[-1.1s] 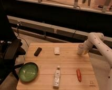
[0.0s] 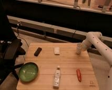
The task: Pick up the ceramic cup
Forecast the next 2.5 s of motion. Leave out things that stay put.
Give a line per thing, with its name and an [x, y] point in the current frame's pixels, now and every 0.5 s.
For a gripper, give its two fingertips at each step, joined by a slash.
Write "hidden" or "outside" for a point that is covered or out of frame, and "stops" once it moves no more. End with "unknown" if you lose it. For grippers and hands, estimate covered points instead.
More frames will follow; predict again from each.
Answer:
white ceramic cup: [79, 49] [78, 48] [77, 48] [75, 47] [75, 46] [74, 46]
robot's right gripper: [81, 51]/[80, 48] [80, 49]/[80, 48] [79, 48]/[79, 48] [78, 48]/[78, 48] [77, 48]/[77, 47] [77, 47]/[77, 47]

